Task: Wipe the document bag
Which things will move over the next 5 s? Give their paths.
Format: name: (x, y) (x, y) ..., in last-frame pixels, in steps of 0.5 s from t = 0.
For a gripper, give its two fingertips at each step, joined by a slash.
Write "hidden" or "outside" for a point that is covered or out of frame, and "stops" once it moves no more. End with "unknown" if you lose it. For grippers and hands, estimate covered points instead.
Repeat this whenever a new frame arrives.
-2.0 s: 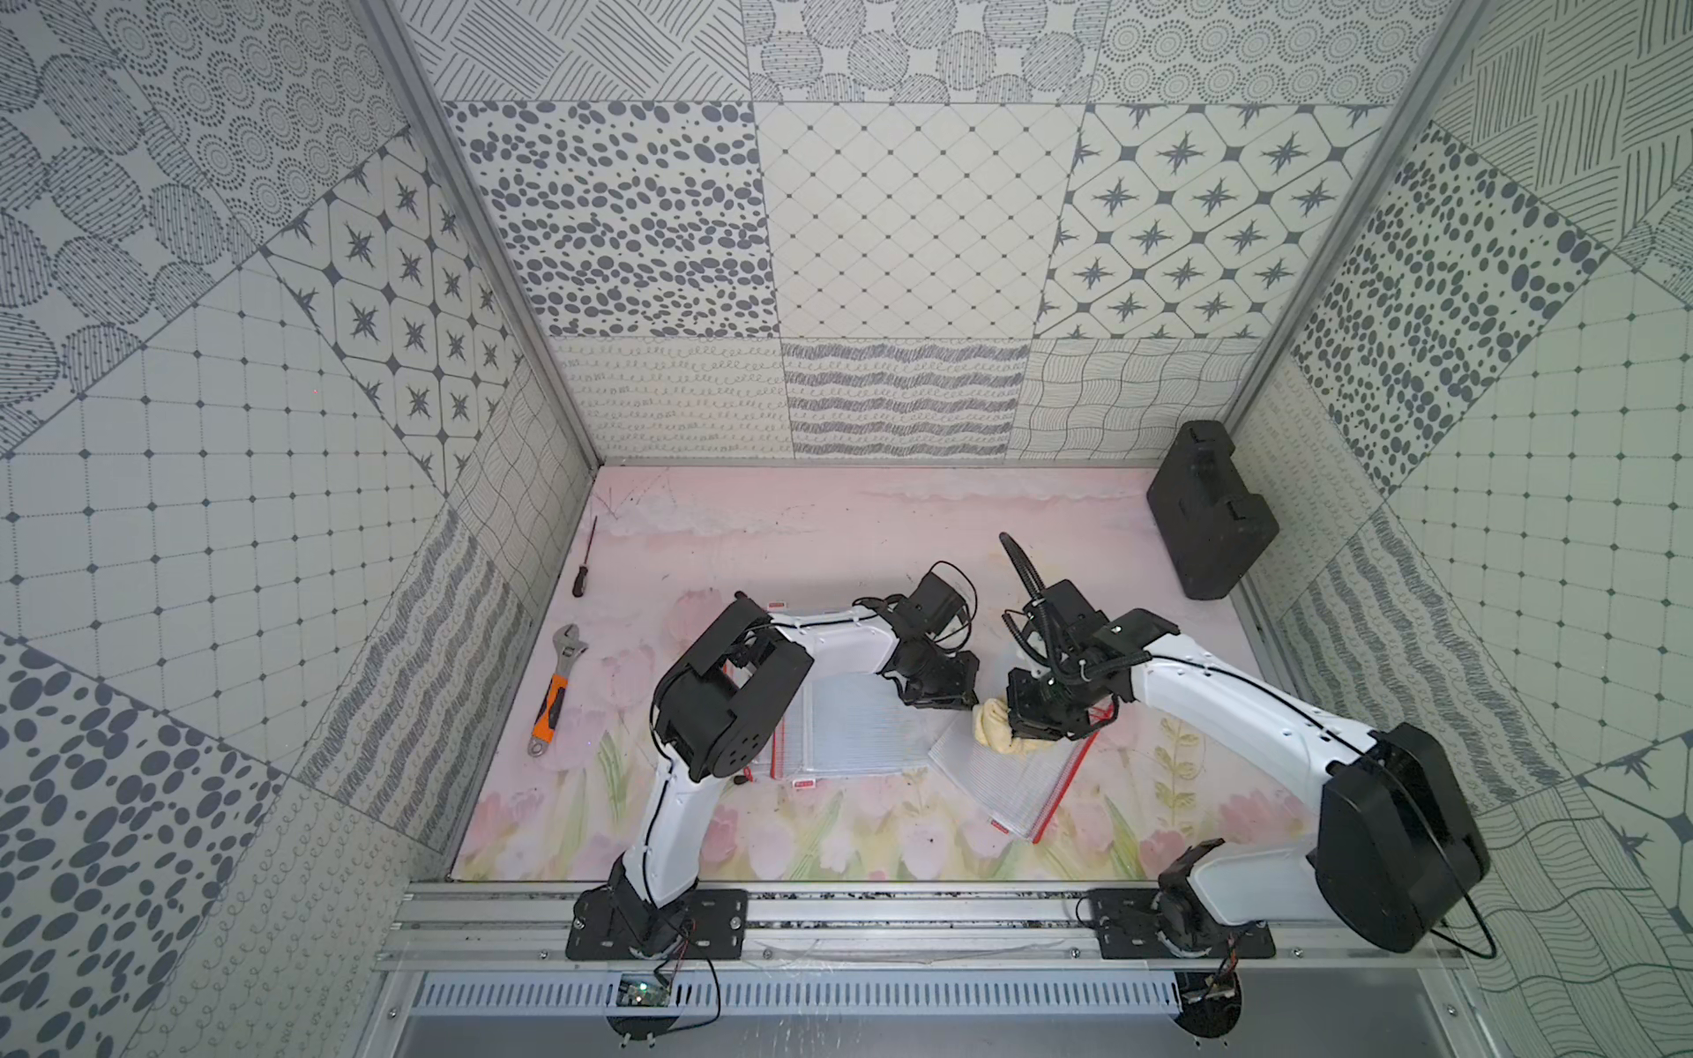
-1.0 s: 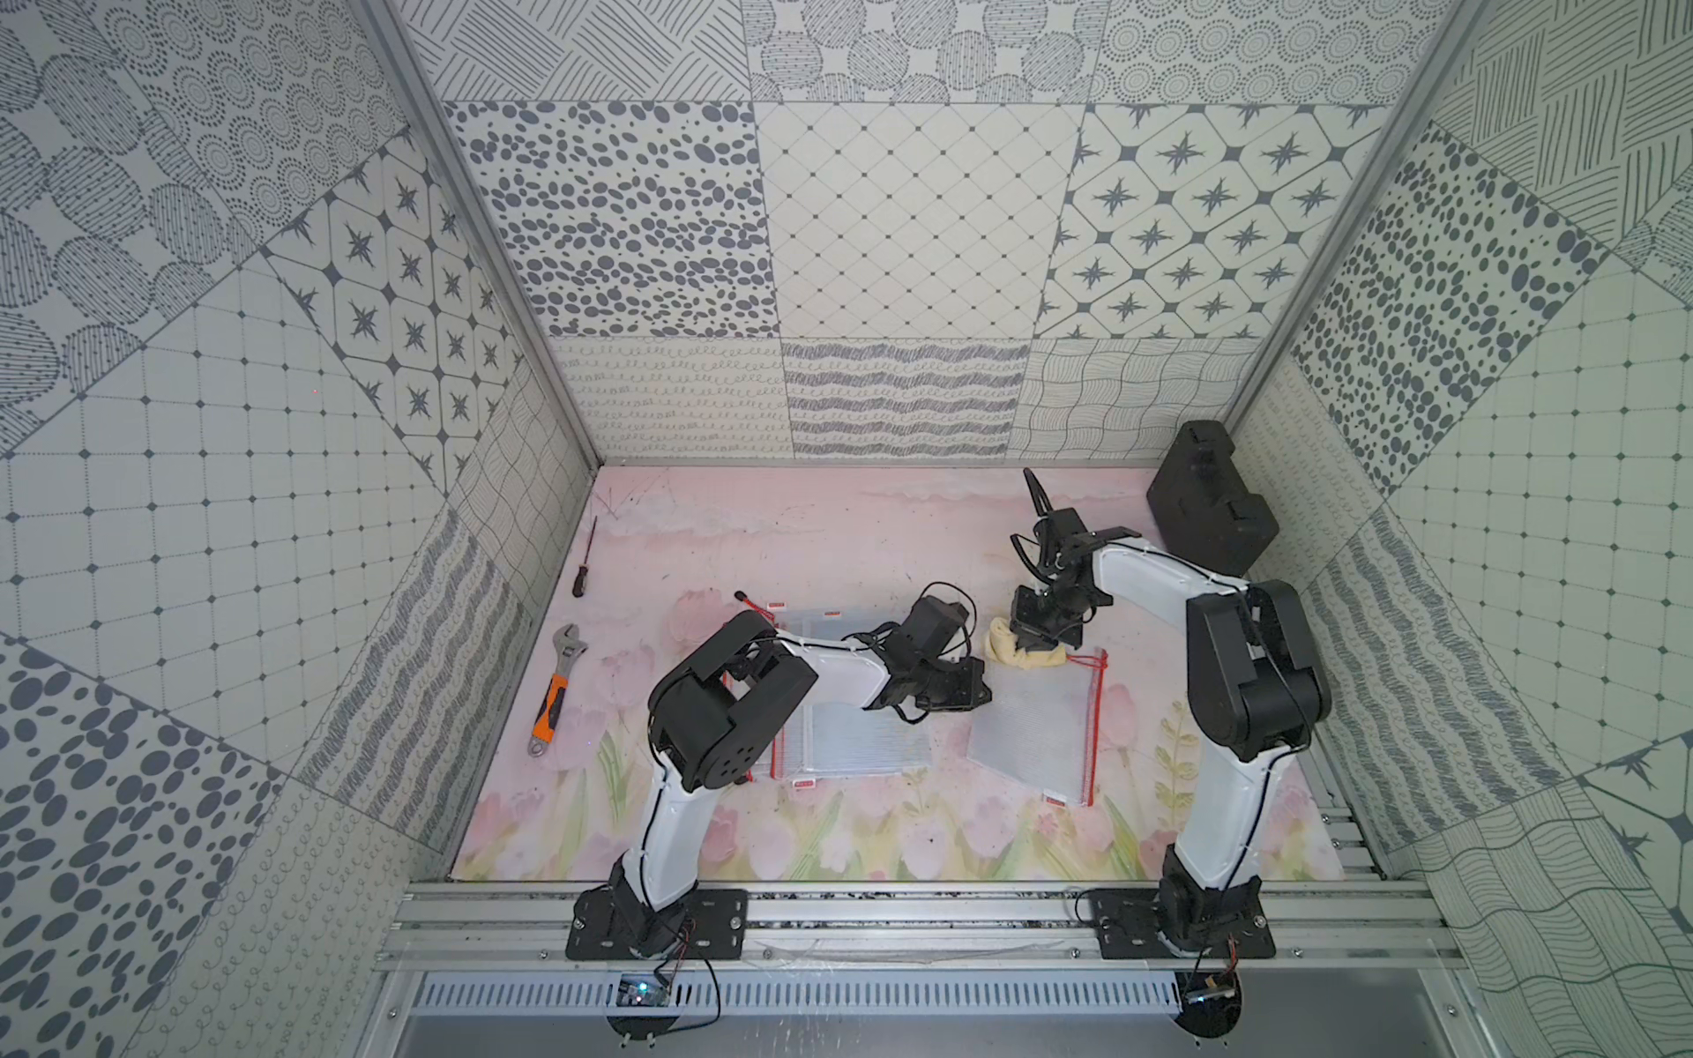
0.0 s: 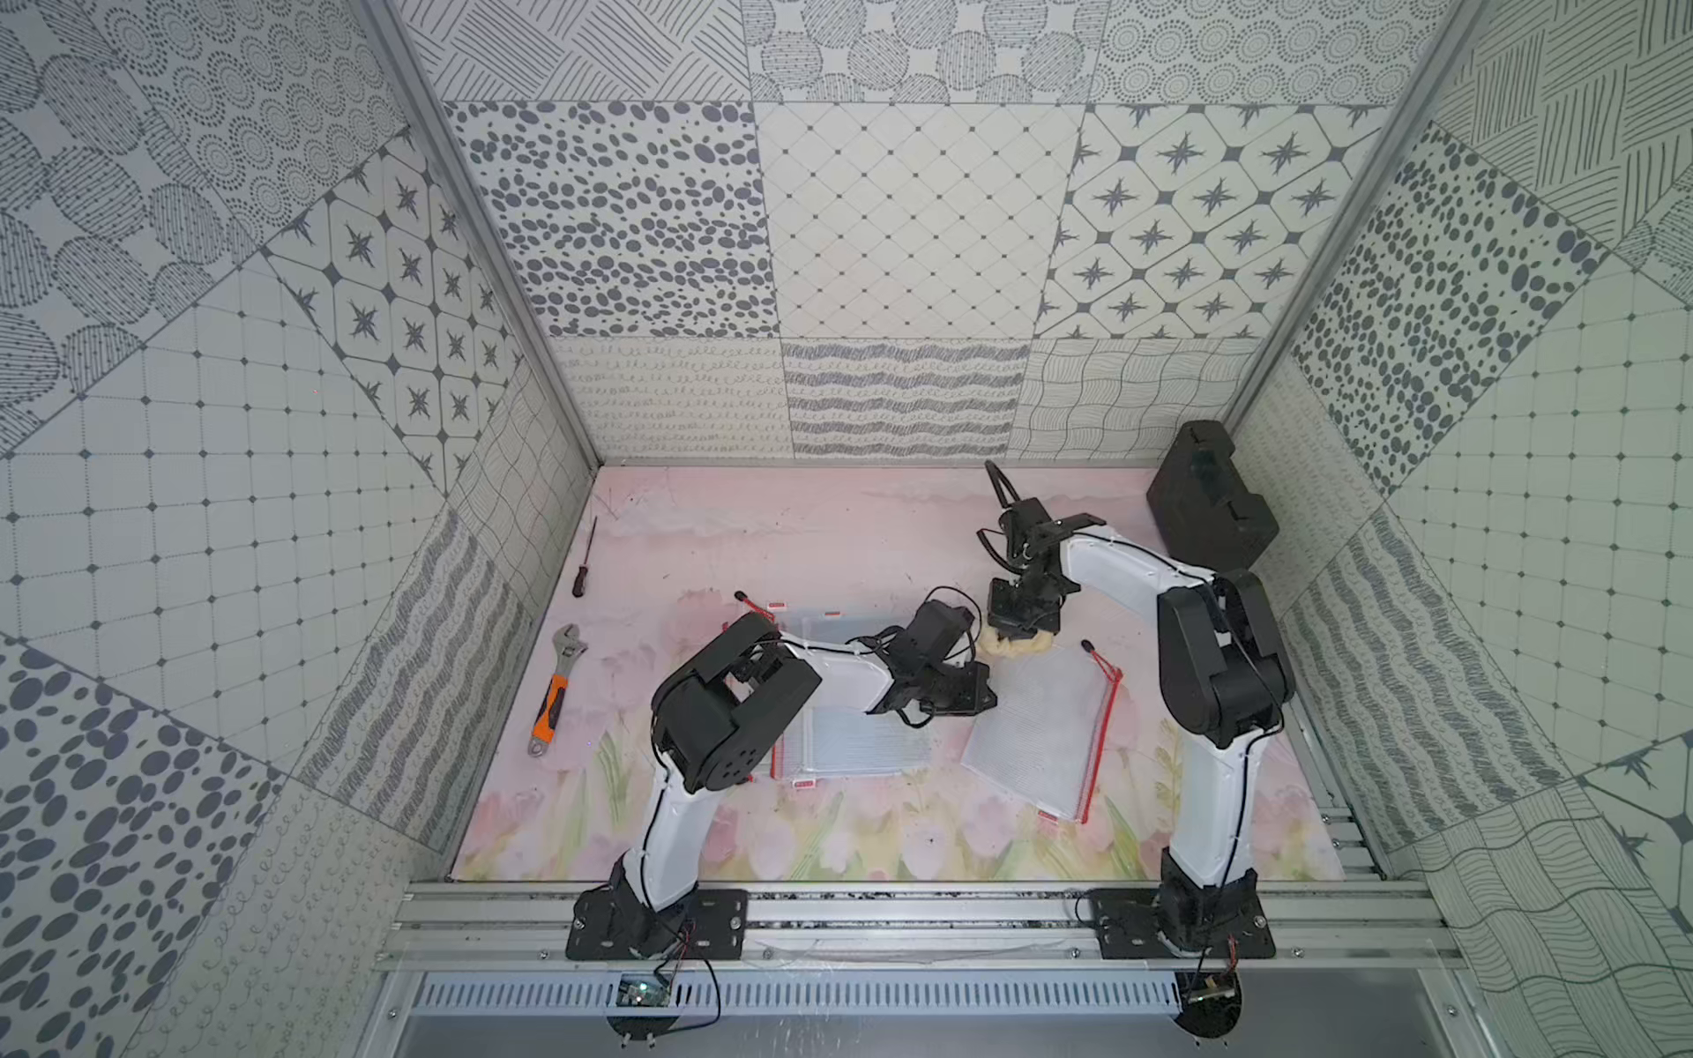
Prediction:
yellow cloth: (1016, 635) (1026, 629) (1024, 653) (1046, 645) (1018, 629) (1024, 620) (1077, 624) (1005, 640) (1005, 674) (1018, 684) (1030, 693)
clear document bag with red zipper: (1042, 730) (1030, 719) (1016, 704) (1017, 689) (1019, 683) (1020, 684) (1021, 682) (1016, 680) (1016, 682) (1010, 677) (1004, 671)
robot's left gripper: (993, 704)/(993, 704) (977, 685)/(977, 685) (971, 677)/(971, 677) (973, 671)/(973, 671) (973, 669)/(973, 669) (973, 668)/(973, 668) (973, 666)/(973, 666) (971, 665)/(971, 665) (972, 663)/(972, 663) (970, 662)/(970, 662) (955, 662)/(955, 662)
robot's right gripper: (1002, 636)/(1004, 636) (975, 649)/(978, 649) (1023, 658)/(1025, 659) (988, 643)/(991, 644) (1062, 632)/(1065, 633) (981, 615)/(983, 616) (1062, 629)/(1065, 631) (993, 643)/(996, 644) (1000, 676)/(1003, 677) (1066, 669)/(1069, 671) (964, 696)/(967, 696)

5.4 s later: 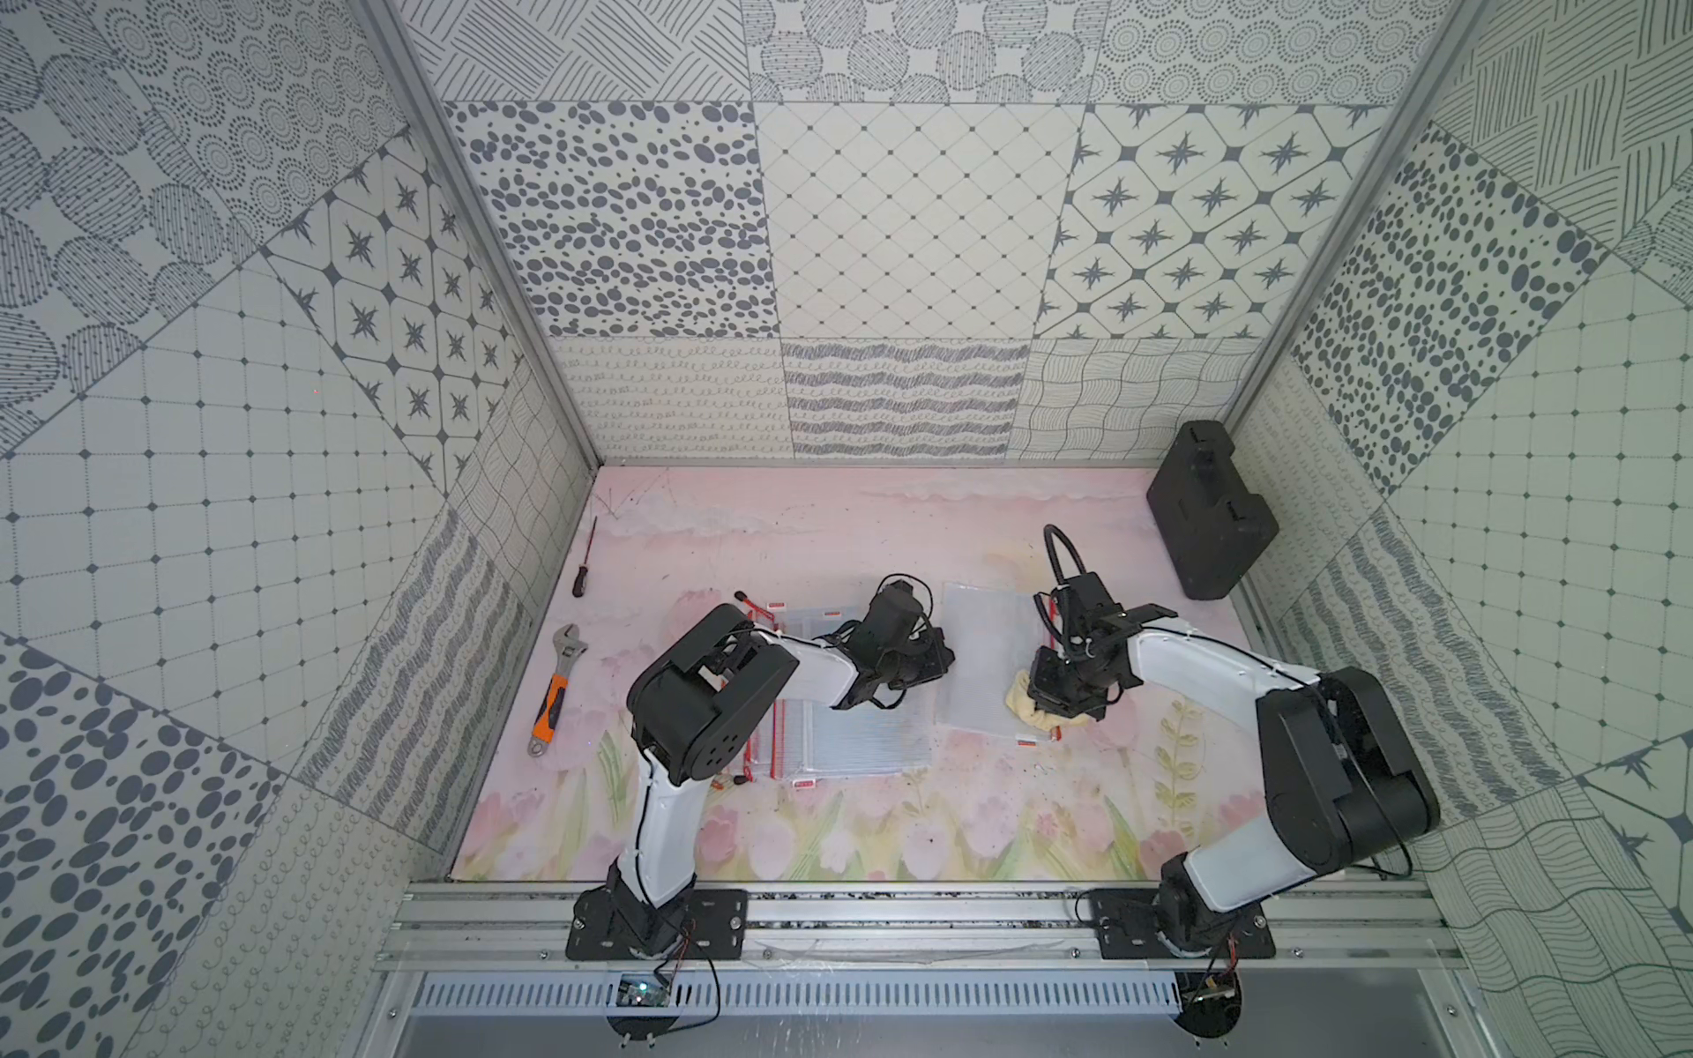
yellow cloth: (1040, 701) (1010, 700) (981, 699) (1005, 683) (1057, 621) (1070, 637) (1044, 657) (1019, 661) (1015, 667) (1013, 669) (1049, 643)
clear document bag with red zipper: (1000, 667) (997, 663) (994, 660) (995, 642) (1038, 639) stops
clear document bag with white zipper: (862, 693) (862, 693) (862, 693) (862, 693) (862, 693) (862, 693) (862, 693) (863, 693) (864, 693) (870, 696) (959, 645)
robot's left gripper: (950, 660)/(951, 660) (945, 655)/(945, 655) (944, 651)/(944, 651) (944, 649)/(944, 649) (984, 641)/(984, 641) (941, 645)/(986, 635) (754, 680)/(793, 665) (783, 694)/(812, 685) (799, 701)/(820, 695) (815, 696)/(815, 696) (891, 634)/(891, 634)
robot's right gripper: (1031, 706)/(1034, 707) (961, 718)/(964, 719) (999, 716)/(1002, 717) (1033, 698)/(1035, 700) (1069, 608)/(1072, 610) (1077, 648)/(1080, 649) (1044, 669)/(1047, 670) (1016, 671)/(1019, 672) (1010, 673)/(1013, 674) (1007, 677)/(1010, 678) (1029, 660)/(1032, 661)

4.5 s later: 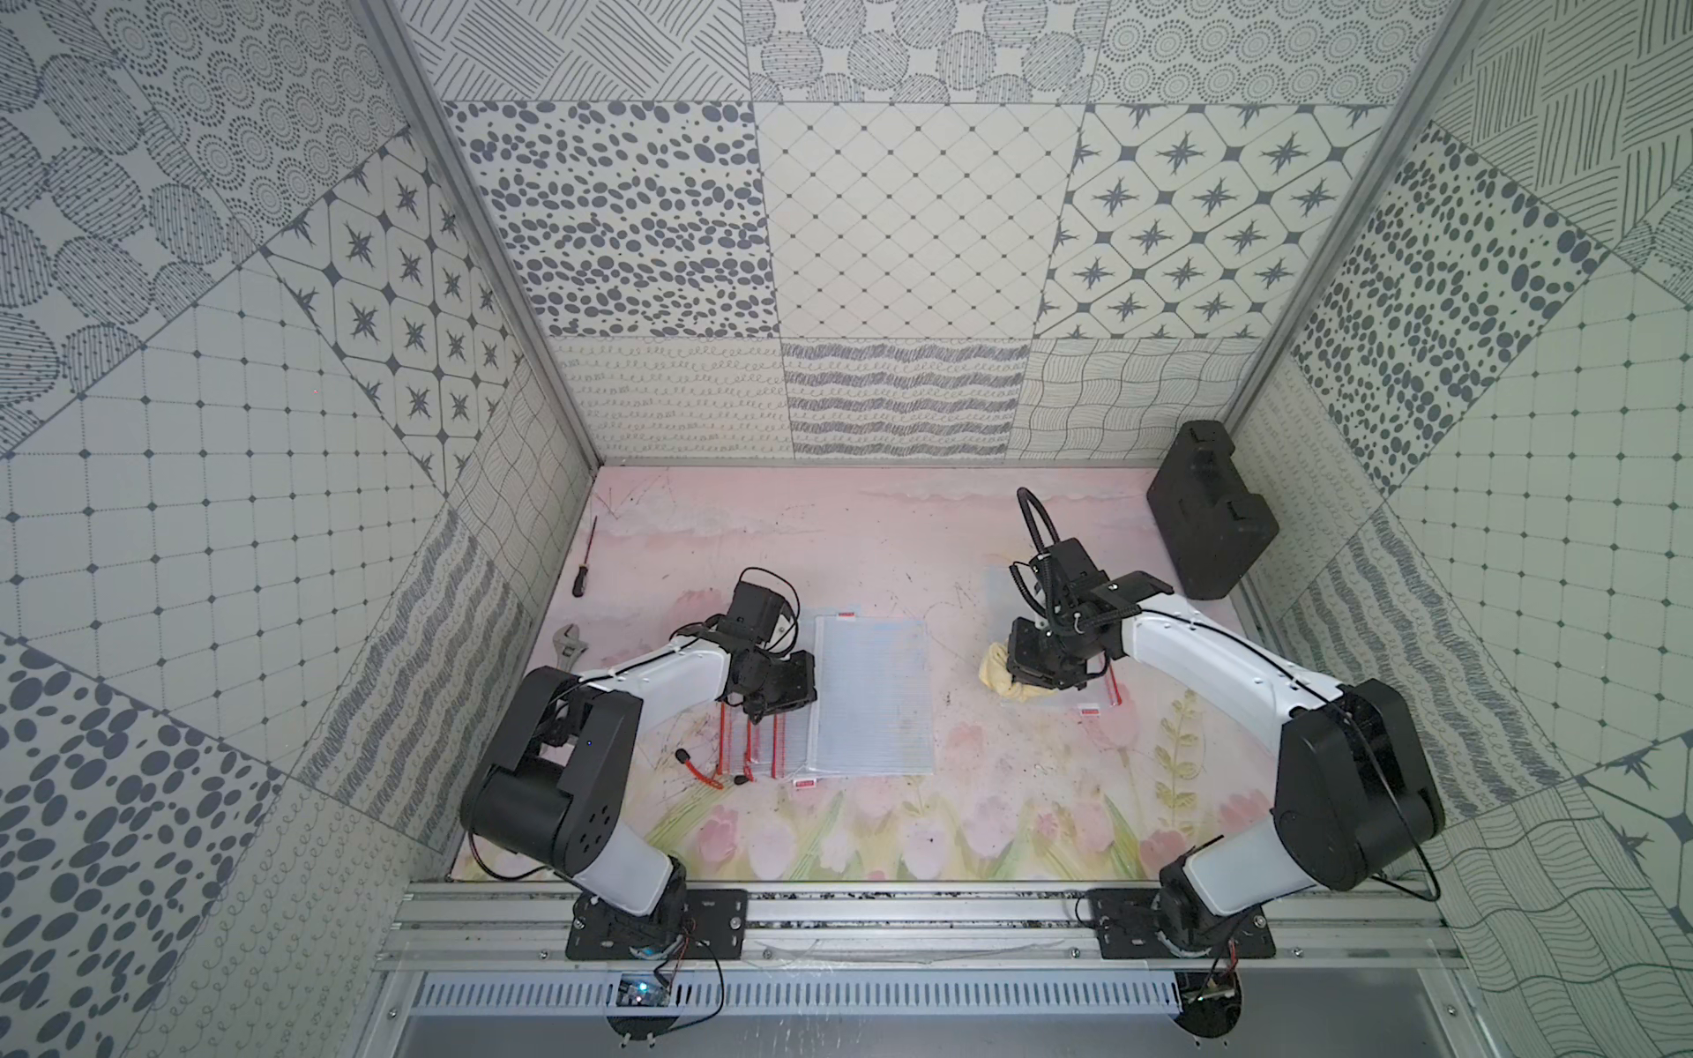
yellow cloth: (1013, 669) (1049, 643) (1053, 647) (1017, 671) (954, 696) (946, 640) (949, 633) (957, 632) (1005, 630) (944, 659) (1055, 680)
clear document bag with white zipper: (870, 696) (959, 645) (991, 656) (983, 692) (975, 702) (984, 691) (985, 690) (989, 693) (984, 706) (989, 690) (987, 706)
robot's left gripper: (815, 696)/(815, 696) (891, 634)/(891, 634) (965, 615)/(965, 615) (908, 715)/(908, 715) (903, 721)/(903, 721) (914, 710)/(914, 710) (917, 708)/(917, 708) stops
robot's right gripper: (1007, 677)/(1010, 678) (1029, 660)/(1032, 661) (1078, 651)/(1081, 652) (988, 706)/(991, 706) (933, 722)/(936, 722) (934, 625)/(937, 626) (917, 651)/(920, 651) (957, 634)/(959, 635) (991, 633)/(994, 634) (925, 663)/(927, 664) (1040, 679)/(1043, 681)

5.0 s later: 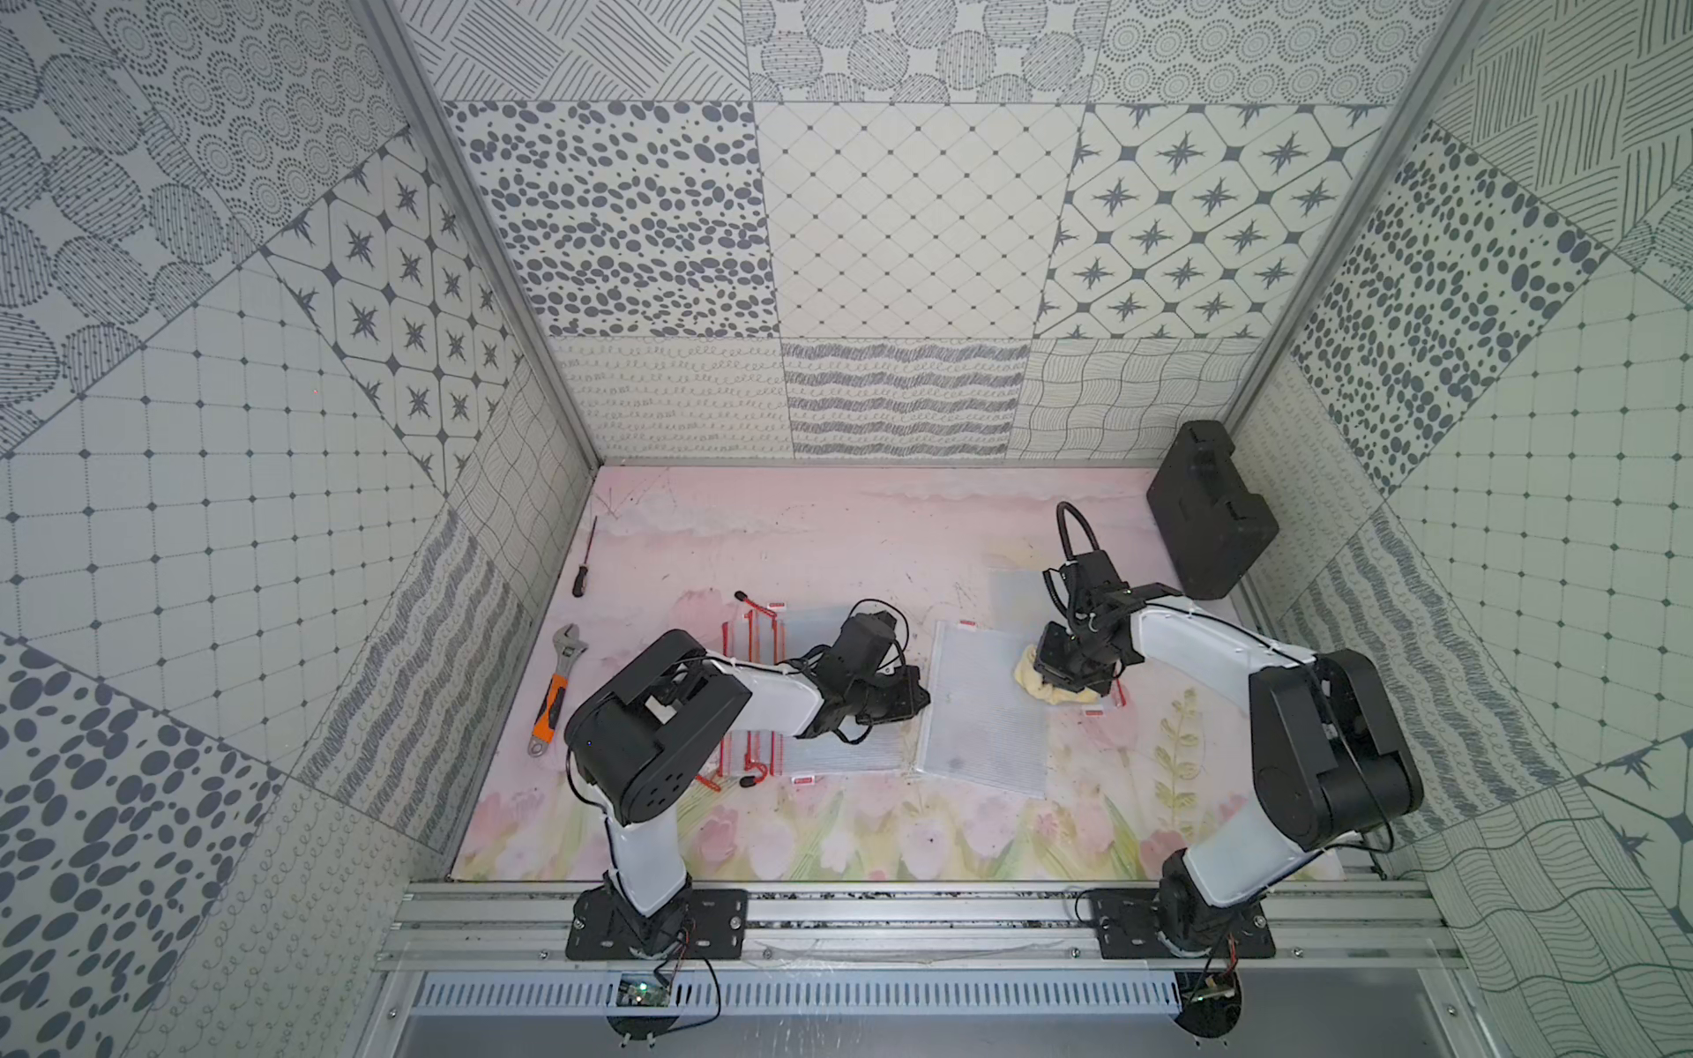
yellow cloth: (1055, 680) (976, 685) (959, 685) (1040, 690) (952, 714) (1013, 733) (962, 742) (1000, 756) (1050, 754) (947, 743) (1063, 735)
robot's right gripper: (1040, 679)/(1043, 681) (972, 690)/(974, 692) (973, 689)/(976, 690) (1024, 693)/(1027, 694) (942, 720)/(945, 721) (1003, 740)/(1006, 741) (985, 748)/(988, 749) (939, 752)/(942, 753) (1040, 761)/(1043, 763) (936, 748)/(938, 749) (1053, 741)/(1056, 743)

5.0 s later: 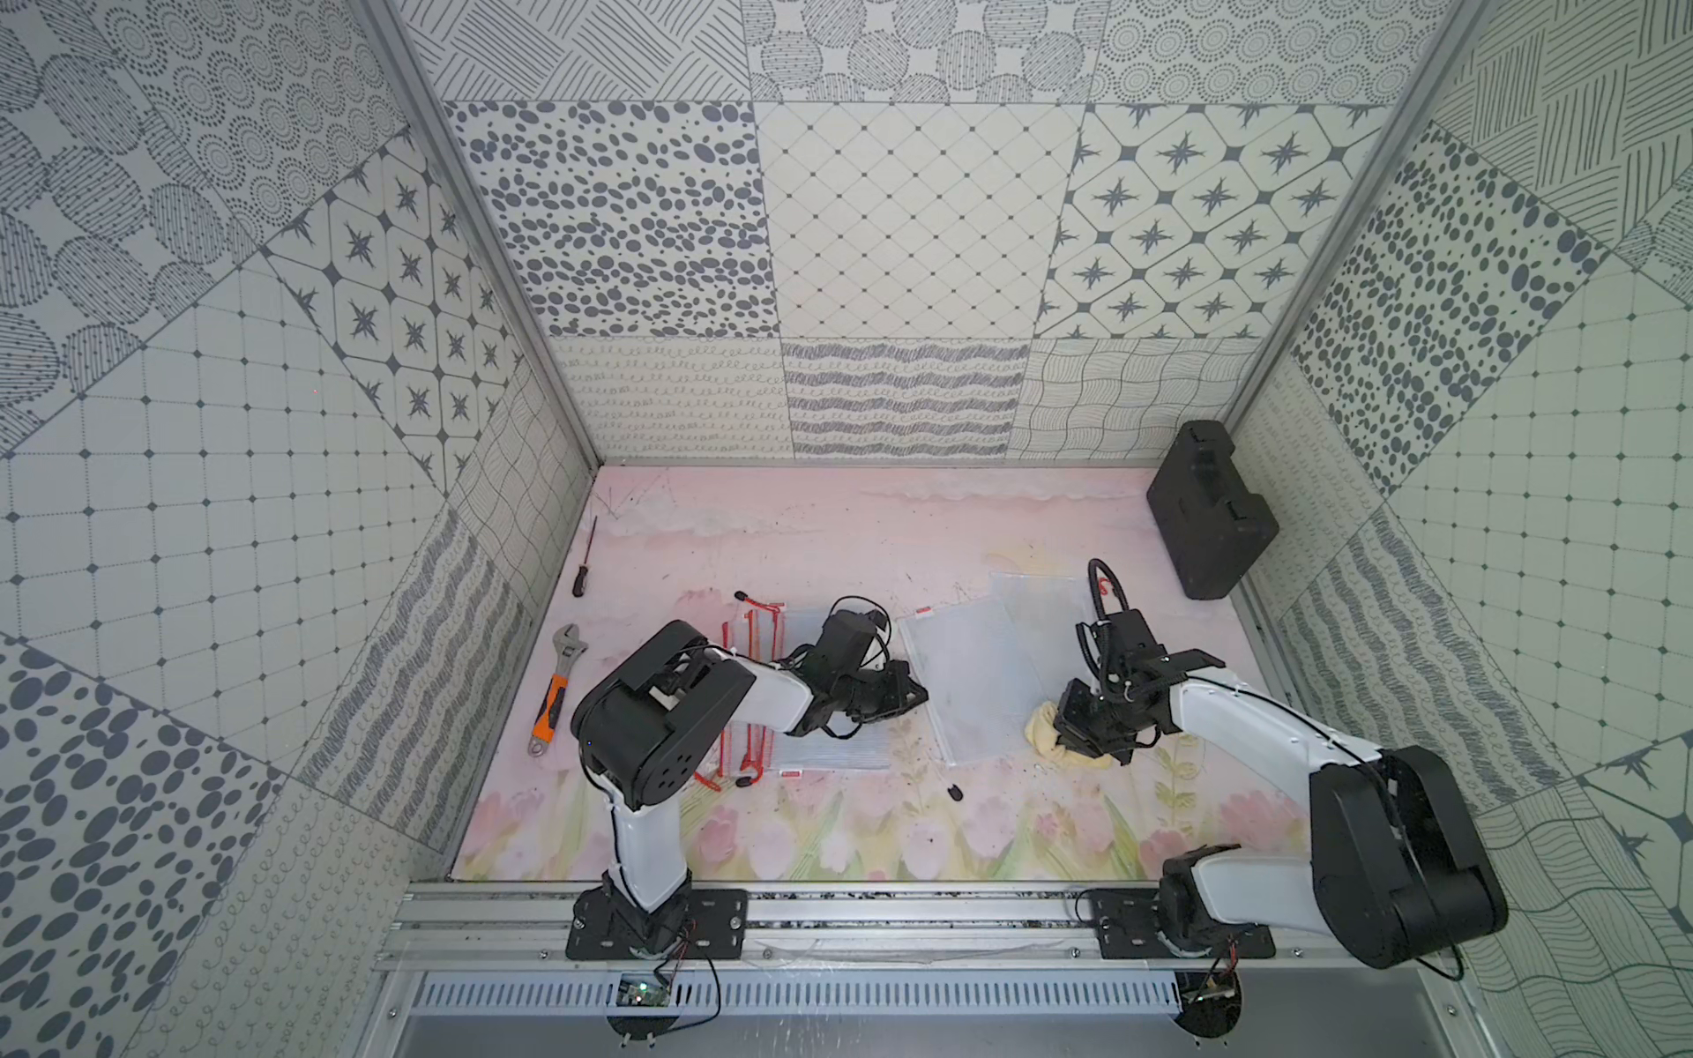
yellow cloth: (1063, 735) (1019, 719) (1102, 709) (1097, 696) (1094, 701) (1102, 701) (1098, 698) (1048, 704) (1037, 709) stops
clear document bag with white zipper: (984, 680) (984, 684) (969, 674) (866, 633) (836, 628) (933, 678) (968, 706) (968, 698) (960, 698) (969, 707) (971, 714)
robot's left gripper: (923, 700)/(923, 700) (923, 701)/(923, 701) (918, 701)/(918, 701) (837, 628)/(837, 628) (815, 596)/(815, 596) (977, 676)/(977, 676) (990, 694)/(1019, 705) (874, 663)/(911, 665) (901, 673)/(928, 678) (916, 689)/(935, 692) (917, 727)/(935, 731)
robot's right gripper: (1053, 741)/(1056, 743) (985, 720)/(987, 722) (1091, 712)/(1094, 714) (1089, 698)/(1091, 700) (1085, 706)/(1088, 707) (1098, 711)/(1100, 713) (1092, 702)/(1095, 704) (1042, 708)/(1045, 710) (1029, 713)/(1031, 715) (1026, 718)/(1028, 719) (1019, 725)/(1022, 727)

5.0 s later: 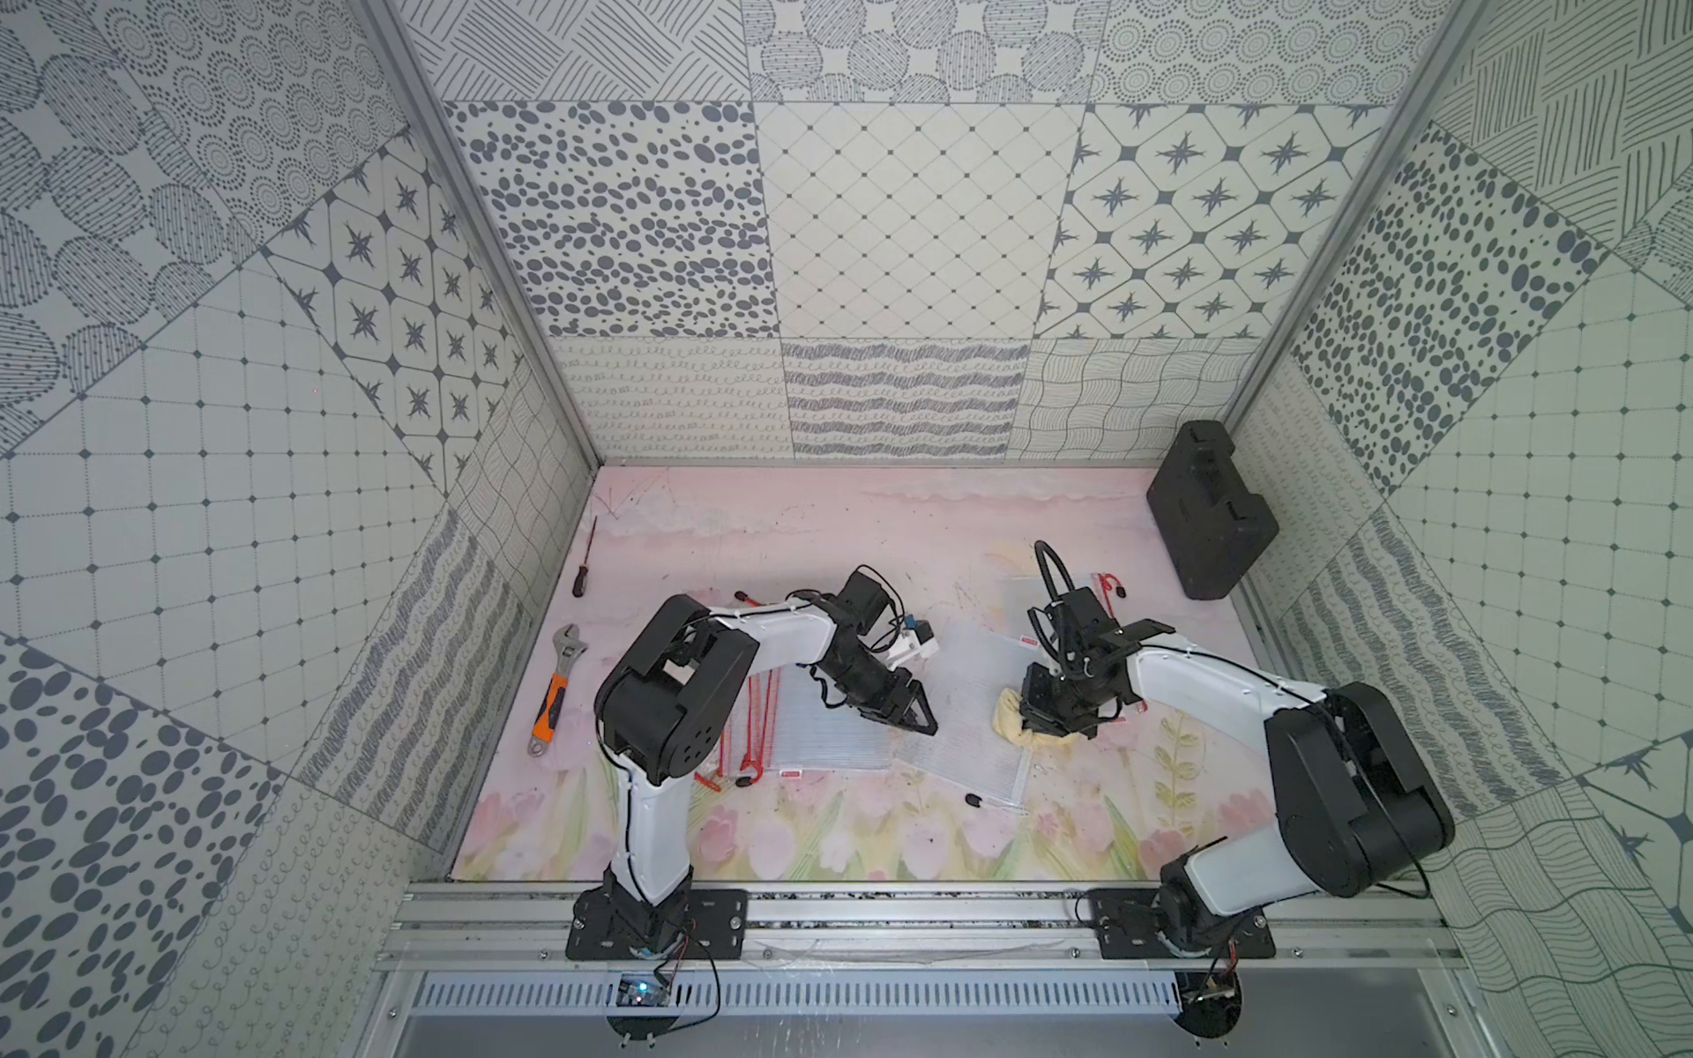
yellow cloth: (1029, 717) (1028, 717) (1026, 717) (1026, 717) (1020, 717) (959, 723) (944, 688) (963, 611) (981, 690) (950, 678) (939, 616)
clear document bag with white zipper: (971, 714) (971, 714) (971, 714) (971, 714) (967, 714) (963, 720) (952, 696) (973, 688) (995, 690) stops
clear document bag with red zipper: (831, 688) (833, 688) (843, 691) (850, 693) (852, 693) (856, 697) (857, 701) stops
robot's left gripper: (917, 727)/(935, 731) (887, 738)/(910, 742) (914, 742)/(935, 745) (915, 747)/(930, 751) (903, 738)/(903, 738) (902, 753)/(902, 753) (917, 750)/(917, 750) (930, 742)/(930, 742) stops
robot's right gripper: (1019, 725)/(1022, 727) (1016, 726)/(1019, 727) (1015, 726)/(1017, 727) (1015, 726)/(1017, 728) (1009, 726)/(1012, 727) (952, 716)/(955, 716) (926, 689)/(929, 689) (949, 613)/(952, 613) (972, 691)/(975, 691) (933, 686)/(936, 687) (931, 616)/(933, 617)

